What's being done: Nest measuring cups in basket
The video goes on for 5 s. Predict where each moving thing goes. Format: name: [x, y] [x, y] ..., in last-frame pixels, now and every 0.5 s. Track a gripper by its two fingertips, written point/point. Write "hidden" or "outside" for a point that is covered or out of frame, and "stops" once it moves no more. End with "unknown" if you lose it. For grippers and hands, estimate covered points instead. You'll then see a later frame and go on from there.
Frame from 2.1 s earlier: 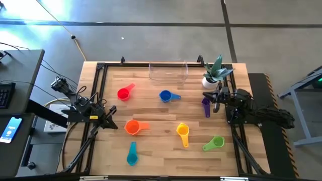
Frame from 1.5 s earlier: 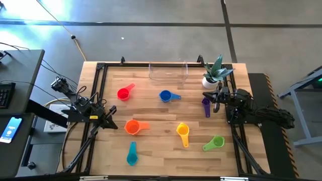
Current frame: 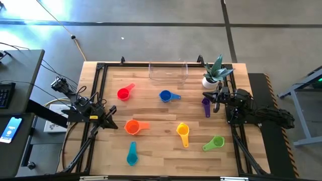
robot's left gripper: [118, 128]/[118, 129] [123, 115]/[123, 115] [124, 111]/[124, 111] stops
robot's right gripper: [203, 93]/[203, 93] [203, 93]/[203, 93] [203, 93]/[203, 93] [205, 90]/[205, 90] [213, 85]/[213, 85] [212, 77]/[211, 74] [183, 83]/[182, 80] [155, 100]/[155, 97] [138, 118]/[138, 116] [135, 121]/[135, 118] [135, 120]/[135, 116]

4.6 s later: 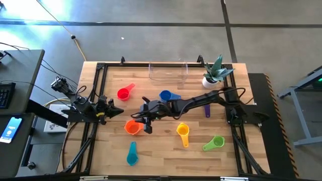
orange measuring cup: [136, 127] [136, 127] [136, 127] [136, 127] [136, 127] [137, 126] [137, 125] [142, 125] [154, 125] [159, 122] [163, 121]
robot's right gripper: [135, 121]/[135, 118] [135, 120]/[136, 116] [134, 121]/[135, 117] [135, 122]/[137, 118] [136, 124]/[137, 120] [137, 123]/[139, 119] [138, 121]/[138, 121] [143, 120]/[143, 120] [155, 120]/[155, 120] [159, 117]/[159, 117] [163, 116]/[163, 116]

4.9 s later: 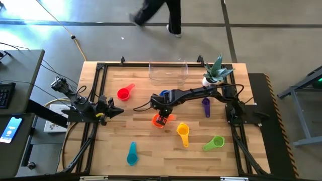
robot's left gripper: [124, 111]/[124, 111] [124, 111]/[124, 111] [124, 111]/[124, 111] [123, 107]/[123, 107] [119, 97]/[119, 98] [109, 82]/[110, 85] [103, 71]/[105, 73] [109, 72]/[111, 74] [128, 74]/[130, 76] [129, 74]/[130, 75] [127, 79]/[128, 79]
robot's right gripper: [163, 116]/[163, 116] [163, 116]/[163, 116] [162, 118]/[163, 116] [161, 116]/[163, 113] [157, 104]/[159, 101] [159, 89]/[160, 86] [160, 77]/[162, 74] [163, 69]/[164, 66] stops

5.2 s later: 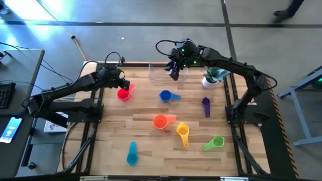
red measuring cup: [125, 93] [125, 93] [125, 93] [125, 92] [126, 92] [128, 94] [132, 96] [138, 98] [146, 105] [153, 112] [159, 118]
robot's left gripper: [126, 82]/[128, 83] [123, 86]/[125, 87] [120, 89]/[122, 90] [119, 90]/[121, 91] [119, 91]/[120, 92] [121, 92]/[122, 92] [128, 94]/[128, 94] [134, 94]/[134, 94] [137, 108]/[137, 108] [149, 111]/[149, 111] [157, 112]/[157, 112]
robot's right gripper: [165, 69]/[166, 66] [165, 69]/[166, 66] [165, 69]/[166, 66] [165, 69]/[166, 66] [165, 70]/[167, 66] [165, 70]/[166, 67] [161, 70]/[163, 67] [157, 71]/[160, 69] [155, 77]/[158, 75] [155, 76]/[158, 74] [157, 70]/[160, 69]

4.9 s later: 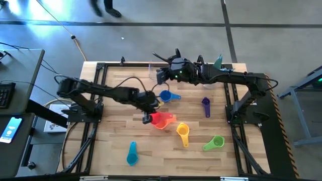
robot's left gripper: [156, 112]/[156, 112] [158, 114]/[158, 114] [158, 113]/[158, 113] [158, 113]/[158, 114] [156, 111]/[156, 112] [152, 95]/[152, 96] [144, 75]/[145, 76] [138, 67]/[139, 68] stops
robot's right gripper: [157, 70]/[160, 69] [157, 71]/[160, 69] [157, 72]/[160, 70] [157, 72]/[160, 70] [157, 70]/[160, 69] [166, 67]/[169, 65] [172, 76]/[173, 72] [169, 86]/[168, 81] [168, 96]/[167, 91] [168, 102]/[167, 97] [168, 102]/[167, 98]

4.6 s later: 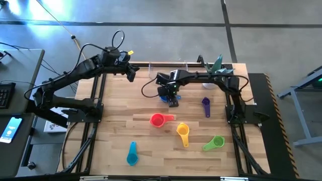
blue measuring cup: [169, 96] [170, 97] [171, 97] [167, 101] hidden hidden hidden hidden hidden [163, 119] hidden
robot's left gripper: [138, 68]/[139, 68] [138, 68]/[139, 68] [137, 69]/[138, 69] [136, 75]/[137, 75] [134, 77]/[134, 78] stops
robot's right gripper: [168, 102]/[167, 98] [168, 103]/[167, 98] [168, 101]/[168, 101] [163, 104]/[163, 104] [159, 117]/[159, 117] [161, 123]/[161, 123] [162, 123]/[162, 123] [162, 123]/[162, 122] [162, 123]/[161, 122] [162, 122]/[160, 121] [165, 124]/[165, 122]

